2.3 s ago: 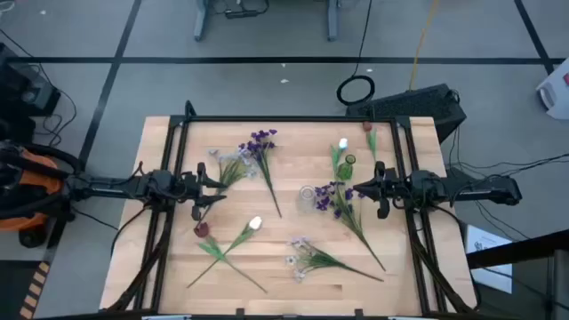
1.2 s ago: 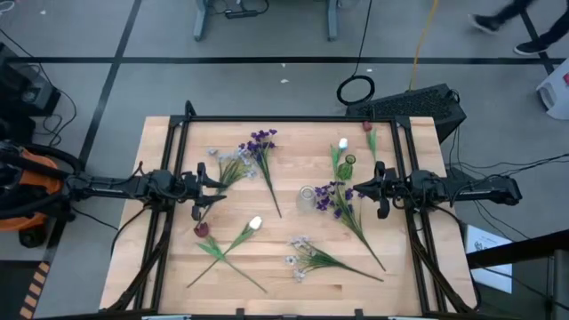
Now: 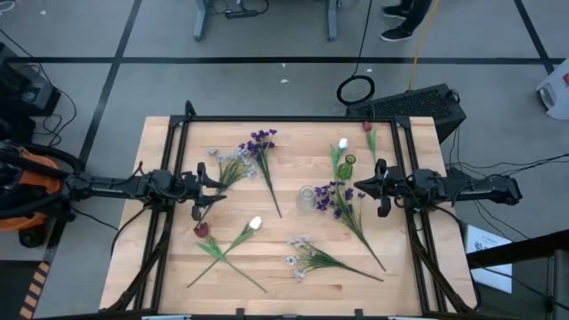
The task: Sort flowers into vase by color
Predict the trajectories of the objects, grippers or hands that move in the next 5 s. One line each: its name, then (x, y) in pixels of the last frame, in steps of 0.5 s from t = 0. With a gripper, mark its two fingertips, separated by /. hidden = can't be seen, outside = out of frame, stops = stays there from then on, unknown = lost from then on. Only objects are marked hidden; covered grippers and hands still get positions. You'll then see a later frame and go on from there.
purple flower bunch: (343, 213) (343, 213) (343, 213) (343, 213) (343, 213) (343, 214) (343, 215) (346, 215) (351, 183) (343, 151) (322, 150)
robot's right gripper: (354, 183)/(354, 183) (353, 165)/(353, 165) (347, 174)/(347, 174) (361, 198)/(367, 193) (355, 217)/(367, 206) (351, 224)/(365, 210) (348, 224)/(357, 215) (355, 224)/(355, 224) (349, 193)/(349, 193) (327, 167)/(327, 167) (312, 160)/(312, 160)

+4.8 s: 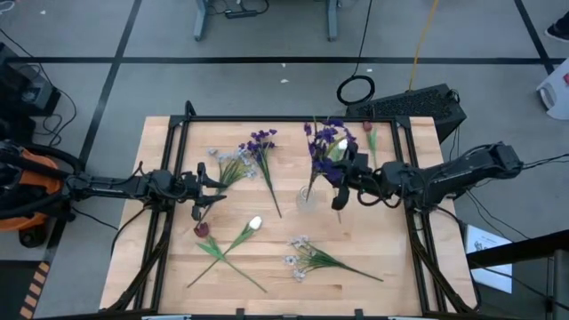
purple flower bunch: (326, 152) (317, 152) (311, 162) (308, 166) stops
robot's left gripper: (227, 188)/(226, 198) (227, 188)/(226, 198) (227, 188)/(226, 198) (227, 188)/(226, 198) (227, 188)/(226, 198) (227, 188)/(226, 198) (226, 184)/(226, 191) (226, 160)/(229, 165) (221, 169)/(229, 173) (213, 182)/(221, 188) (213, 191)/(222, 197)
robot's right gripper: (314, 164)/(314, 164) (308, 163)/(308, 163) (304, 176)/(304, 175) (313, 187)/(316, 177) (332, 188)/(335, 176) (357, 192)/(358, 192) (362, 214)/(362, 214) stops

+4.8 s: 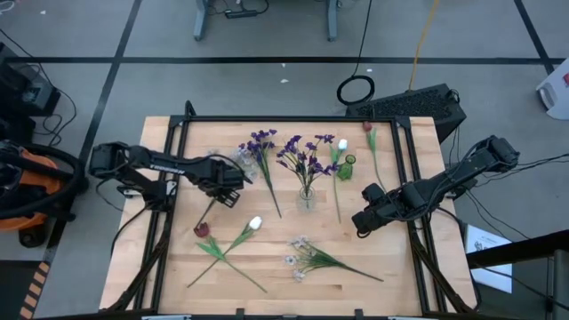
pale blue-white flower bunch: (229, 176) (229, 175) (222, 160) (219, 131) (218, 117) (236, 117) (257, 117) (267, 119) (268, 123) (268, 127) (303, 101)
purple flower bunch: (263, 161) (262, 160) (257, 157) (250, 153) stops
robot's left gripper: (213, 190)/(221, 196) (216, 194)/(220, 196) (212, 179)/(213, 179) (213, 160)/(213, 161) (227, 154)/(227, 154) (244, 163)/(243, 164) (262, 159)/(262, 160) (269, 161)/(269, 161) (269, 163)/(269, 164) (270, 162)/(270, 164) (259, 152)/(259, 160)
robot's right gripper: (365, 214)/(365, 214) (363, 213)/(363, 213) (362, 212)/(362, 212) (362, 212)/(362, 212) (353, 218)/(353, 218) (337, 190)/(337, 190) (302, 149)/(303, 147) (265, 162)/(268, 151) (259, 161)/(261, 151) (259, 154)/(259, 154) (292, 128)/(292, 127)

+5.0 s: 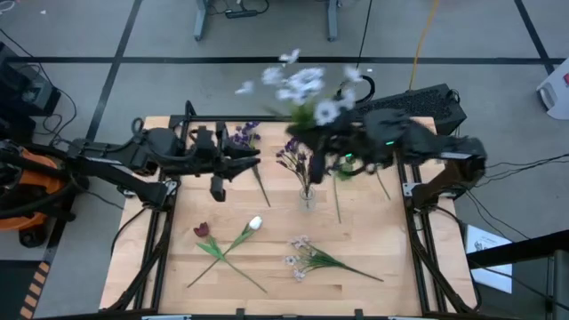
pale blue-white flower bunch: (303, 101) (393, 68) (385, 107) (378, 113) (373, 114) (365, 123) (357, 130) (347, 131) (344, 131) stops
robot's left gripper: (259, 152)/(259, 160) (227, 140)/(228, 148) (230, 151)/(230, 157) stops
robot's right gripper: (292, 128)/(292, 127) (370, 102)/(371, 102) (366, 129)/(366, 128) (360, 131)/(360, 131) (358, 129)/(358, 129) (352, 138)/(353, 138) (343, 147)/(344, 146) (344, 154)/(352, 148) (369, 155)/(379, 151) (377, 154)/(386, 153) (377, 148)/(386, 146)

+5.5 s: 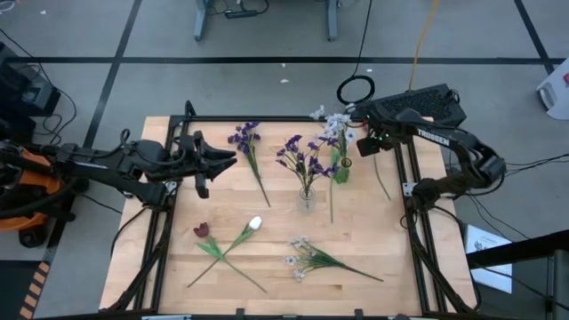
red tulip: (374, 152) (374, 152) (374, 152) (374, 152) (375, 151) (385, 145) (409, 123) (419, 108) (399, 105) (365, 121) (335, 151)
robot's left gripper: (236, 153)/(237, 159) (239, 155)/(240, 161) (239, 156)/(240, 161) (239, 156)/(240, 161) (239, 156)/(240, 161) (239, 155)/(240, 161) (240, 155)/(241, 161) (251, 162)/(253, 168) stops
robot's right gripper: (374, 149)/(382, 147) (371, 156)/(379, 154) (374, 156)/(375, 156) (374, 159)/(377, 158) (374, 165)/(378, 165) (385, 157)/(386, 157) (396, 137)/(396, 137) (405, 130)/(405, 130) (383, 128)/(383, 128) (358, 144)/(358, 144) (328, 172)/(328, 172)

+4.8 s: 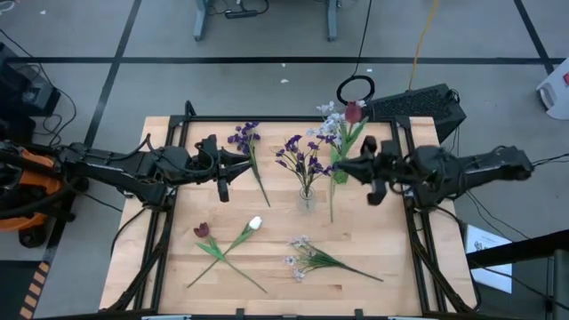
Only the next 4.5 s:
red tulip: (344, 144) (322, 162) (308, 164) (301, 166) (307, 166) (305, 174) (305, 175) (300, 177) stops
robot's left gripper: (251, 157)/(253, 163) (252, 163)/(254, 170) (253, 167)/(254, 174) (253, 169)/(254, 175) (253, 169)/(254, 175) (253, 170)/(253, 176) (252, 170)/(253, 177) (252, 170)/(253, 176) (248, 163)/(250, 168) (253, 172)/(256, 174)
robot's right gripper: (337, 165)/(337, 165) (317, 178)/(317, 178) (305, 177)/(305, 177) (300, 176)/(300, 176) (306, 180)/(306, 180) (307, 183)/(307, 183) (306, 186)/(308, 183) (316, 192)/(319, 185) (346, 188)/(346, 187) (384, 192)/(384, 192)

